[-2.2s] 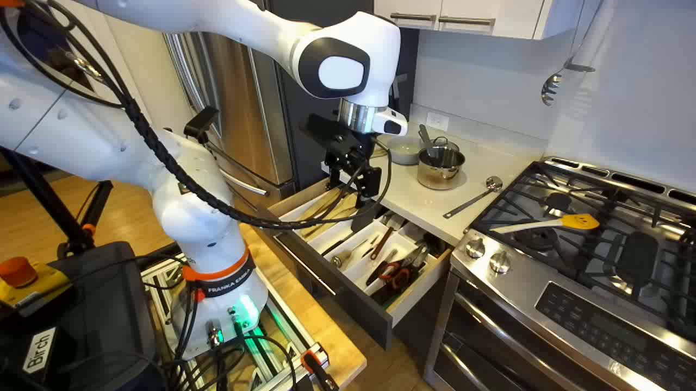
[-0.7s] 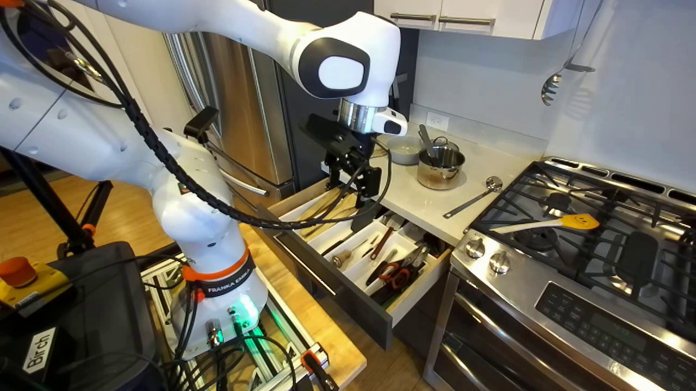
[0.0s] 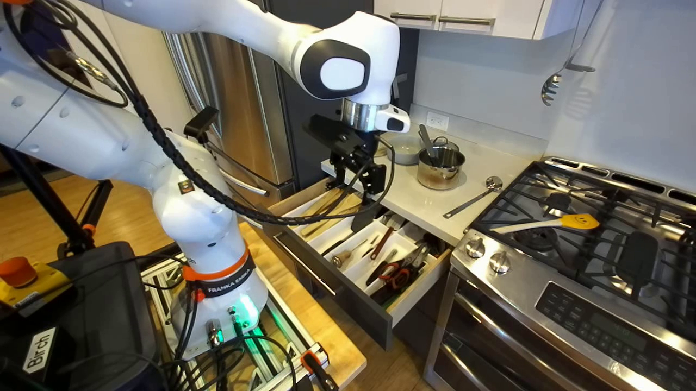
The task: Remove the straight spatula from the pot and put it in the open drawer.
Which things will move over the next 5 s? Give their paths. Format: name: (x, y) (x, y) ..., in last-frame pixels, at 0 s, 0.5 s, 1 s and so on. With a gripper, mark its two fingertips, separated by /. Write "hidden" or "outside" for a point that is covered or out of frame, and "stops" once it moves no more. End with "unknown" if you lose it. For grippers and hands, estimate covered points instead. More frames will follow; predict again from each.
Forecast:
gripper: (366, 205)/(341, 187) (399, 184)/(373, 171) (422, 169)/(396, 157) (422, 169)/(396, 157) (437, 159)/(410, 150) (468, 157)/(438, 156) (472, 152)/(445, 154) (455, 151)/(430, 155) (447, 156)/(426, 161) (446, 162)/(429, 166) (441, 167)/(435, 169)

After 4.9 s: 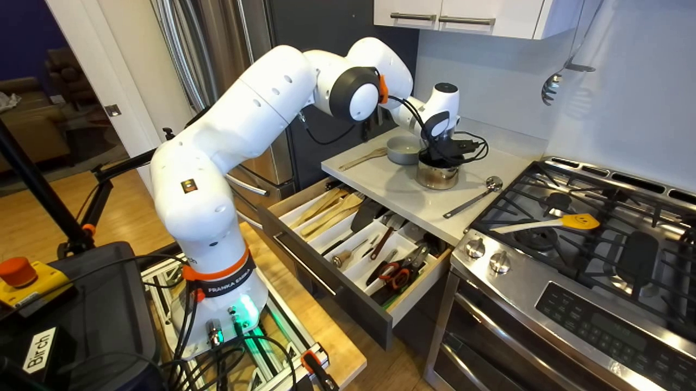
dark grey straight spatula: (433, 154) (440, 148) (434, 137) (409, 151) (374, 181) (343, 227) (323, 245) (325, 246) (337, 243) stops
gripper: (440, 168)/(434, 170) (444, 150)/(442, 150) (433, 132)/(431, 133) (416, 153)/(414, 154) (376, 188)/(373, 187) (347, 234)/(344, 233) (328, 247)/(326, 246) (318, 254)/(317, 253) (339, 247)/(337, 245) (350, 246)/(349, 244) (356, 249)/(350, 244)

